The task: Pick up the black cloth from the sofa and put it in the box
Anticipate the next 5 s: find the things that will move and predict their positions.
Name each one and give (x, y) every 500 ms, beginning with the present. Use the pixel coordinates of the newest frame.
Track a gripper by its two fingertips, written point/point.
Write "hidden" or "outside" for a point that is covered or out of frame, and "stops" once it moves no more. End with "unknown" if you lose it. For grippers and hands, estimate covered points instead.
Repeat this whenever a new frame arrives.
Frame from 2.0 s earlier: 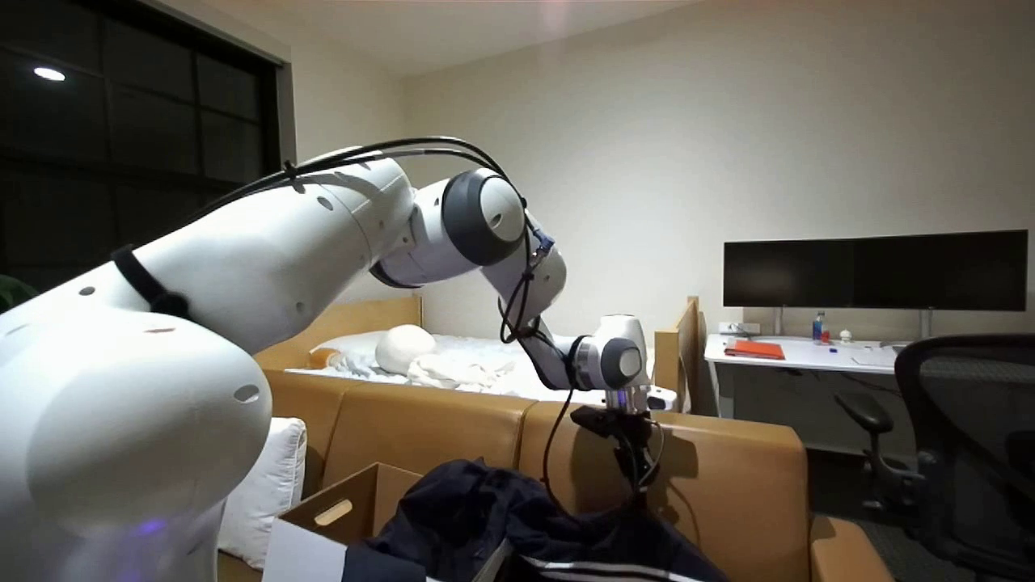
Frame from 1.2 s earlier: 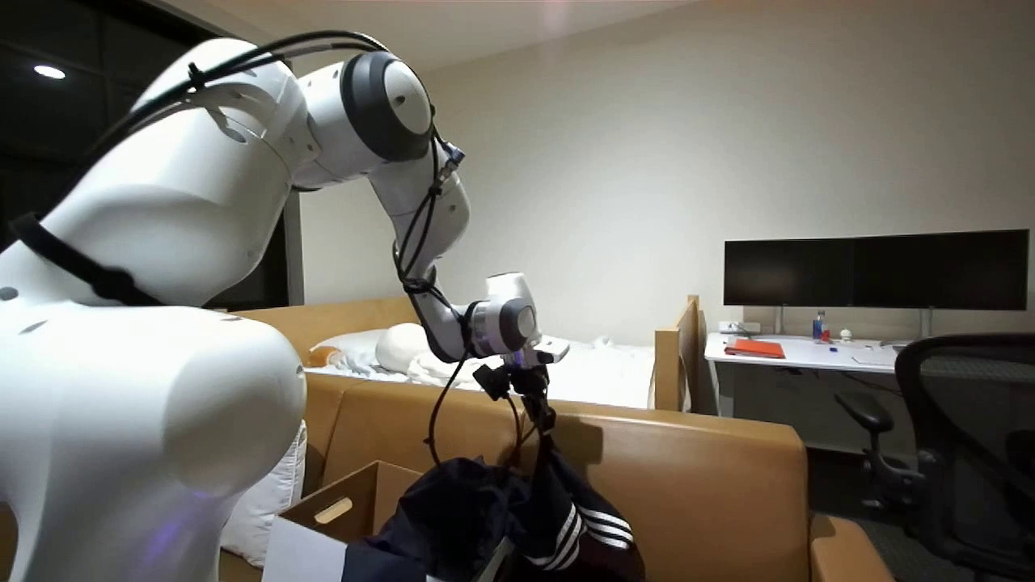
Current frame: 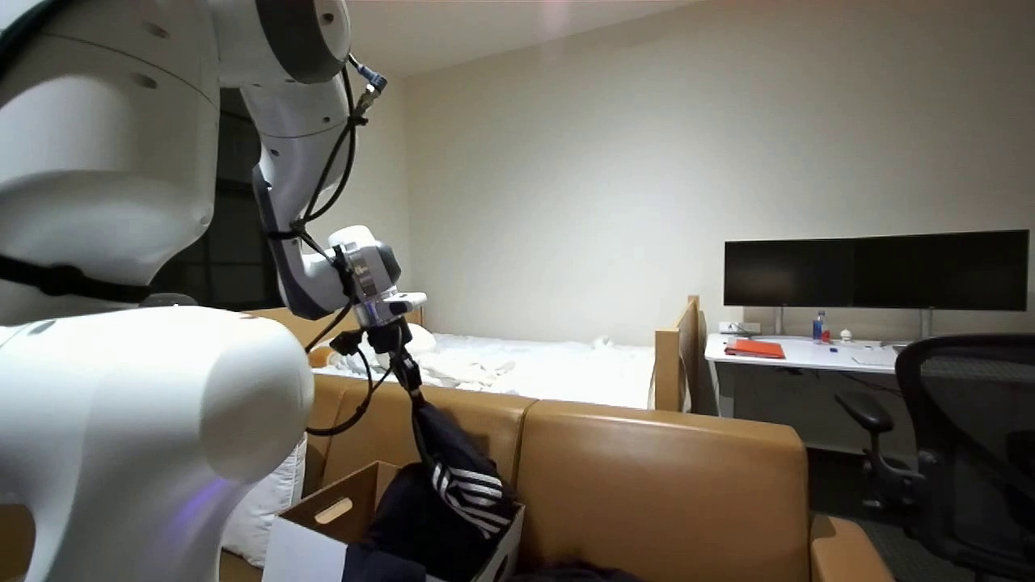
black cloth with white stripes: (438, 511) (438, 520) (437, 530) (438, 539) stops
gripper: (420, 405)/(420, 405) (425, 430)/(424, 430) (431, 493)/(431, 493) (441, 535)/(441, 535) (449, 565)/(449, 565) (457, 561)/(453, 560) (462, 552)/(449, 550) (461, 526)/(443, 525) (455, 509)/(436, 509) (453, 503)/(433, 503) (449, 518)/(428, 517)

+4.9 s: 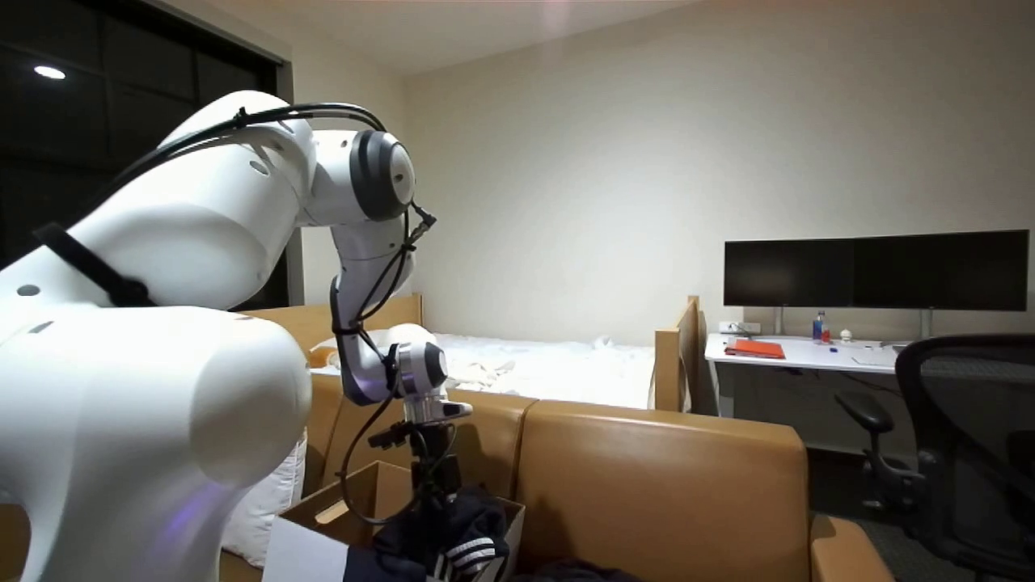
gripper: (451, 516)/(430, 515) (440, 517)/(419, 515) (423, 514)/(402, 511) (420, 523)/(398, 521) (421, 541)/(398, 538) (421, 554)/(397, 549) (422, 559)/(397, 554) (421, 561)/(397, 557) (415, 569)/(398, 565) (407, 567)/(402, 566) (410, 558)/(410, 558)

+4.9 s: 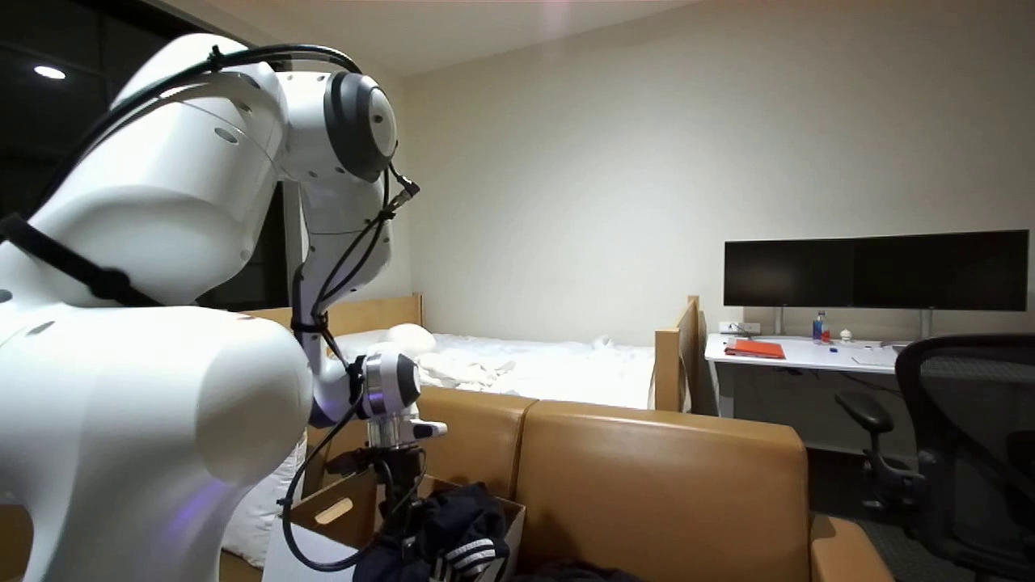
black cloth with white stripes: (438, 538) (431, 532) (424, 525) (424, 503) (424, 479) (427, 464) (425, 495) (425, 521) stops
gripper: (408, 562)/(408, 562) (417, 531)/(417, 531) (420, 462)/(420, 462) (428, 388)/(427, 388) (423, 331)/(423, 331) (420, 317)/(420, 317) (439, 380)/(438, 380) (441, 466)/(440, 466) (443, 506)/(443, 506) (451, 513)/(442, 514) (461, 504)/(438, 510)

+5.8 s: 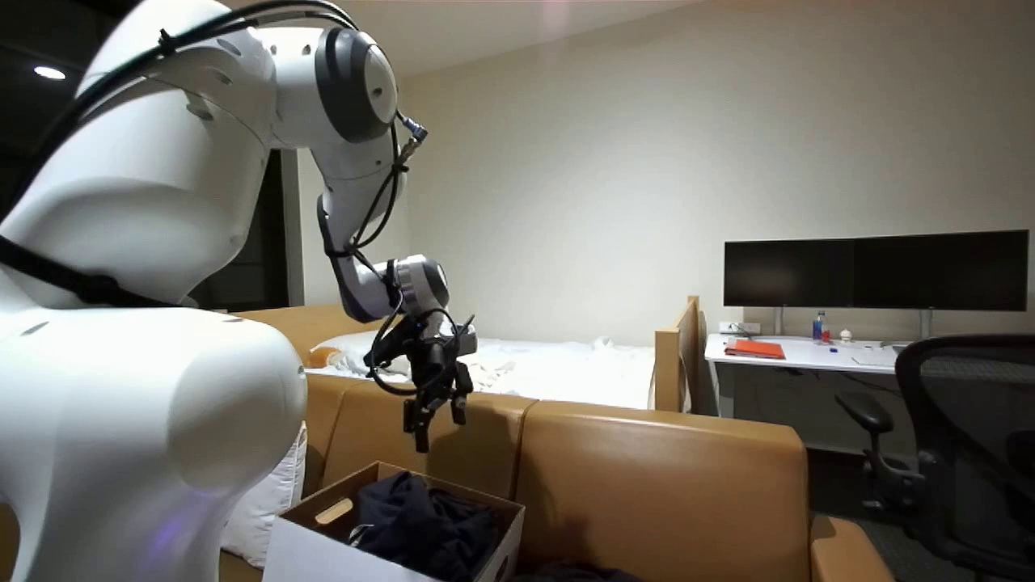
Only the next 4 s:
gripper: (460, 424)/(427, 451) (459, 431)/(423, 460) (493, 492)/(455, 512) (499, 496)/(461, 516) (498, 494)/(460, 513) (501, 476)/(464, 496) (506, 461)/(466, 481) (512, 432)/(471, 450) (527, 405)/(486, 420)

